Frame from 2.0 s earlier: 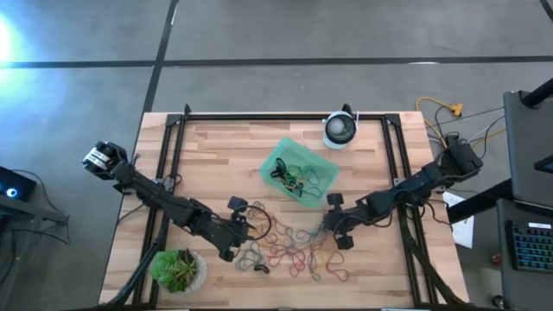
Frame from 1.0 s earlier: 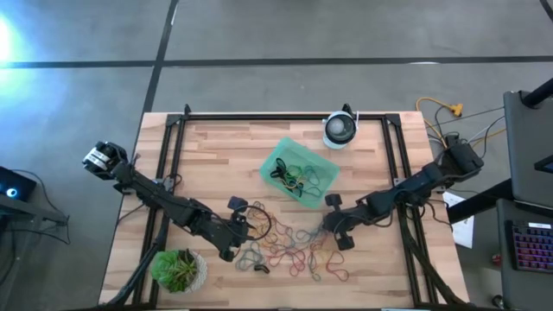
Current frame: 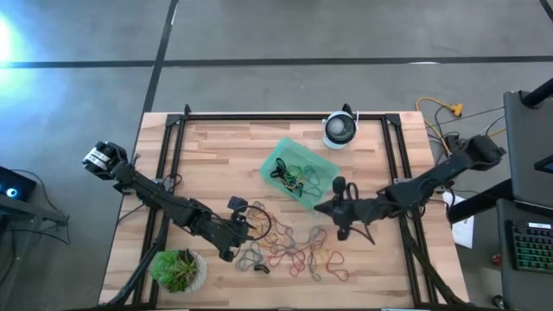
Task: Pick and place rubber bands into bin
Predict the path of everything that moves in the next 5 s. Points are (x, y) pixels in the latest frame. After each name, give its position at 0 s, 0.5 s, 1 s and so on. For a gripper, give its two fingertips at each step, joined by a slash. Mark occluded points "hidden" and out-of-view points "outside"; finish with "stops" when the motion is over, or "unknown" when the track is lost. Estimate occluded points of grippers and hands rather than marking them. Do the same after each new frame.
grey-blue rubber band: (311, 217) (304, 192) (307, 170) stops
robot's left gripper: (255, 228)/(254, 235) (255, 228)/(254, 235) (255, 228)/(254, 235) (255, 228)/(254, 235) (251, 216)/(250, 222) (255, 213)/(255, 219) stops
robot's right gripper: (315, 207)/(315, 207) (309, 180)/(309, 180) (311, 161)/(311, 161) (312, 170)/(313, 165) (310, 191)/(309, 183) (309, 196)/(308, 189) stops

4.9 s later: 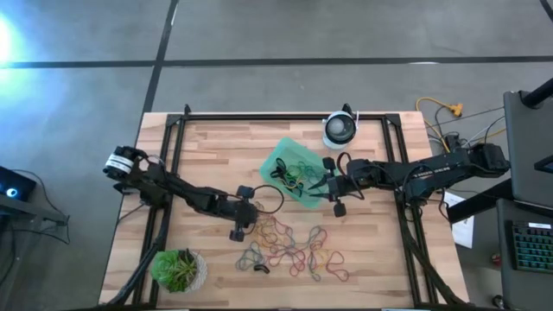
yellow rubber band: (262, 225) (262, 225) (262, 225) (262, 224) (263, 222) (265, 220) (270, 218) (275, 220) (277, 222) (277, 223) (276, 228)
red rubber band: (261, 214) (261, 214) (261, 214) (261, 214) (263, 215) (267, 216) (274, 216) (279, 219) (282, 221) stops
yellow rubber band: (267, 231) (267, 231) (267, 231) (266, 229) (267, 227) (269, 224) (272, 221) (278, 223) (283, 224) stops
orange rubber band: (267, 223) (267, 223) (267, 223) (267, 223) (267, 222) (270, 221) (274, 219) (280, 222) (284, 223) stops
robot's left gripper: (258, 216)/(257, 219) (258, 216)/(258, 217) (258, 216)/(258, 217) (258, 216)/(258, 216) (262, 214)/(262, 214) (267, 206)/(267, 206) (274, 202)/(274, 202) (280, 212)/(280, 212) (276, 208)/(276, 208) (276, 211)/(276, 211) (275, 219)/(275, 219)
robot's right gripper: (309, 195)/(309, 190) (310, 195)/(309, 191) (310, 195)/(309, 191) (310, 195)/(309, 191) (310, 195)/(309, 191) (312, 195)/(311, 191) (321, 194)/(320, 191) (322, 194)/(322, 191) (319, 212)/(317, 209) (300, 223)/(296, 214) (288, 226)/(283, 215)

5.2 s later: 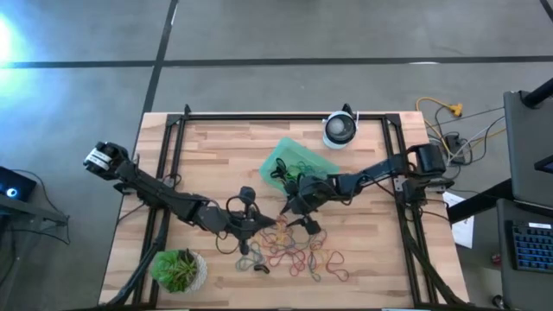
yellow rubber band: (276, 229) (276, 230) (276, 230) (276, 230) (275, 231) (270, 233) (267, 233) (271, 216) (282, 184) (283, 178) (284, 171)
red rubber band: (281, 225) (280, 225) (280, 225) (280, 226) (282, 227) (291, 229) (307, 233) (322, 240) stops
yellow rubber band: (282, 229) (282, 230) (282, 230) (282, 230) (284, 231) (292, 232) (308, 236) (323, 244) stops
orange rubber band: (283, 227) (283, 228) (283, 228) (284, 228) (286, 229) (294, 231) (310, 235) (324, 239) stops
robot's left gripper: (275, 221)/(275, 221) (275, 222)/(275, 222) (275, 222)/(275, 222) (275, 222)/(275, 222) (272, 223)/(272, 223) (264, 229)/(264, 229) (261, 229)/(261, 229) (269, 203)/(269, 203) (282, 166)/(282, 166) (282, 154)/(283, 160) (278, 178)/(277, 188)
robot's right gripper: (286, 225)/(281, 215) (282, 225)/(278, 214) (281, 226)/(277, 217) (281, 221)/(279, 219) (284, 222)/(284, 221) (293, 221)/(293, 221) (313, 232)/(313, 232) (329, 234)/(329, 234) (330, 230)/(329, 228) (330, 236)/(328, 227) (331, 241)/(327, 232)

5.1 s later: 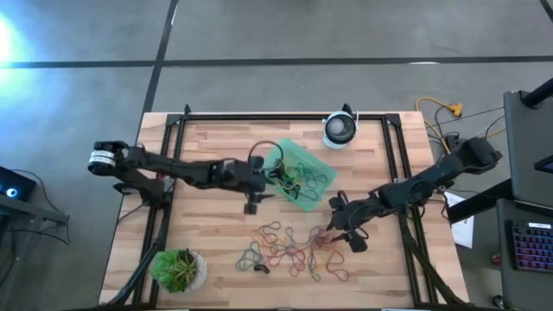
robot's left gripper: (275, 185)/(274, 195) (260, 216)/(258, 225) (257, 219)/(255, 227) (260, 222)/(258, 231) (262, 233)/(259, 242) (259, 238)/(256, 247) stops
robot's right gripper: (332, 241)/(327, 231) (329, 233)/(325, 222) (329, 232)/(325, 222) (330, 232)/(326, 222) (329, 236)/(325, 226) (322, 245)/(319, 237) (323, 245)/(320, 239) (322, 242)/(322, 241) (327, 243)/(327, 243) (332, 247)/(332, 246) (329, 248)/(329, 248)

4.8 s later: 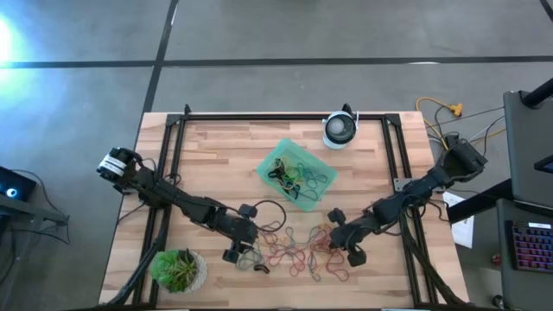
red rubber band: (325, 244) (325, 244) (325, 244) (325, 244) (325, 244) (325, 243) (324, 241) (323, 239) (322, 238) stops
robot's right gripper: (330, 248)/(330, 248) (330, 249)/(329, 247) (331, 248)/(330, 246) (331, 245)/(330, 242) (331, 246)/(330, 242) (329, 246)/(329, 243) (331, 243)/(331, 243) (330, 237)/(330, 237) (326, 231)/(326, 231) (331, 249)/(331, 249) (320, 225)/(320, 225)

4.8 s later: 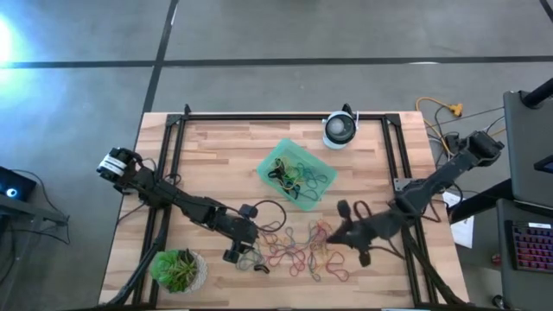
red rubber band: (319, 235) (318, 235) (318, 234) (318, 234) (318, 234) (318, 234) (318, 234) (318, 226) (317, 214) (315, 198) (310, 183)
yellow rubber band: (325, 248) (313, 218) (301, 188) (294, 174) stops
robot's left gripper: (258, 238)/(255, 247) (265, 232)/(262, 241) (267, 227)/(265, 236) stops
robot's right gripper: (325, 240)/(325, 240) (313, 203)/(313, 203) (304, 182)/(304, 181) (305, 189)/(305, 182) (323, 224)/(321, 217) (323, 221)/(322, 216) (321, 222)/(320, 218) (320, 219)/(320, 219) (319, 221)/(319, 221) (315, 188)/(315, 188) (307, 164)/(307, 164)

